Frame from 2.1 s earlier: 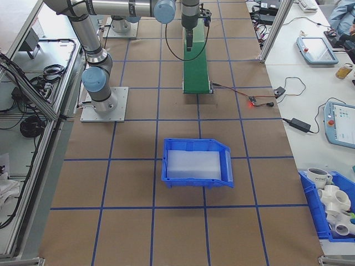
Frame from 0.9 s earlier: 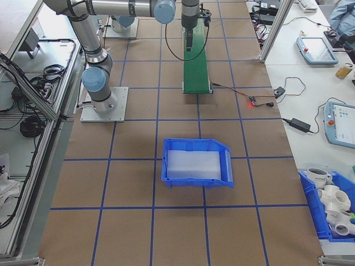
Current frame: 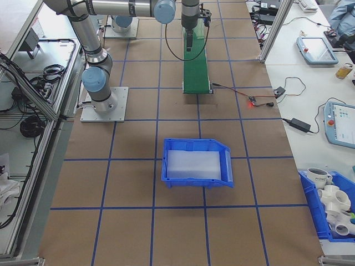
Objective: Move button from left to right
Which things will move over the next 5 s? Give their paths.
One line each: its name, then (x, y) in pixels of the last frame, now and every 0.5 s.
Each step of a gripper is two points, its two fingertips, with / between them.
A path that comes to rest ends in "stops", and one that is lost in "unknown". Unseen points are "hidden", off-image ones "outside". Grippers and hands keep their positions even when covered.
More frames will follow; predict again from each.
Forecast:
black two-finger gripper: (189, 51)/(189, 47) (189, 51)/(189, 47) (189, 51)/(189, 47) (189, 51)/(189, 47) (189, 52)/(189, 48) (189, 54)/(189, 50) (192, 60)/(192, 56) (195, 65)/(195, 61) (198, 69)/(198, 65) (196, 70)/(196, 67) (195, 71)/(195, 67)

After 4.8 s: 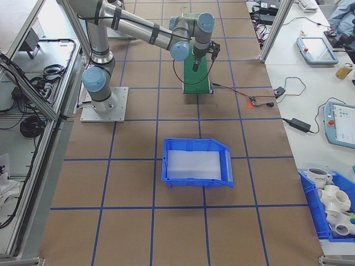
green push button: hidden hidden hidden hidden (196, 75) (198, 79) (202, 94) (205, 119) (201, 145) (198, 162) (198, 163)
black two-finger gripper: (195, 71)/(195, 68) (195, 70)/(195, 67) (195, 69)/(195, 66) (195, 71)/(195, 67) (196, 77)/(196, 74) (199, 81)/(198, 77) (203, 97)/(202, 93) (207, 123)/(205, 119) (203, 149)/(202, 145) (202, 169)/(199, 164) (202, 172)/(200, 166)

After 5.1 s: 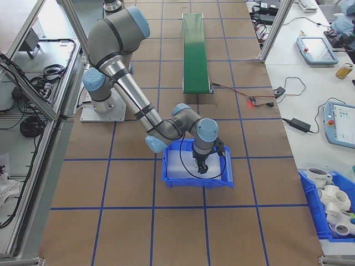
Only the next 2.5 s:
black two-finger gripper: (202, 173)/(200, 167) (204, 138)/(202, 133) (205, 104)/(204, 99) (205, 75)/(204, 70) (200, 60)/(199, 56) (194, 45)/(194, 41)

